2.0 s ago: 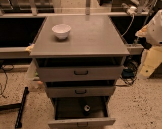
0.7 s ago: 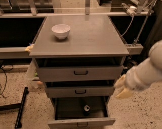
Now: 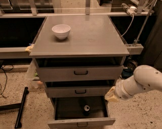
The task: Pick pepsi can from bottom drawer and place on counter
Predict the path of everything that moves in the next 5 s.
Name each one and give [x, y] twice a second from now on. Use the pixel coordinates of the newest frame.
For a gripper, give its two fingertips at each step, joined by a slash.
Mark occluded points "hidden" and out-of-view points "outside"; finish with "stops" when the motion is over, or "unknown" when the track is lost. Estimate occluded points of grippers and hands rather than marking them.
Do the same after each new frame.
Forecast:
robot gripper with yellow fingers: [106, 99]/[105, 96] [105, 100]/[104, 98] [101, 100]/[100, 98] [97, 100]/[97, 98] [96, 104]/[95, 102] [97, 107]/[97, 105] [96, 110]/[96, 109] [94, 112]/[95, 107] [92, 113]/[93, 105] [91, 114]/[92, 103] [89, 116]/[91, 101]

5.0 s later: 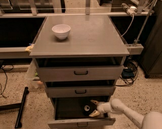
blue pepsi can: [87, 110] [87, 110] [87, 110] [87, 111] [88, 111] [90, 111] [94, 109] [94, 107] [94, 107] [94, 103] [92, 95]
robot gripper with yellow fingers: [89, 116]/[91, 101] [88, 115]/[89, 101] [86, 115]/[87, 102] [86, 115]/[87, 103] [86, 115]/[87, 105] [87, 114]/[89, 105] [91, 112]/[93, 103] [92, 111]/[93, 101] [92, 110]/[93, 100] [91, 105]/[93, 95] [87, 98]/[90, 87]

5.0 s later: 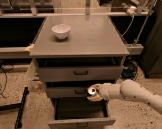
blue pepsi can: [92, 95] [91, 88] [90, 82] [91, 69] [96, 44] [100, 36] [100, 31] [96, 30] [93, 31] [93, 36] [94, 41]
robot gripper with yellow fingers: [87, 98]/[90, 87] [86, 91]/[89, 80] [85, 85]/[88, 73] [86, 72]/[89, 60] [90, 48]/[94, 33] [92, 40]/[97, 25] [92, 35]/[97, 20] [89, 32]/[94, 20] [87, 31]/[91, 21] [87, 36]/[91, 27] [88, 40]/[92, 32]

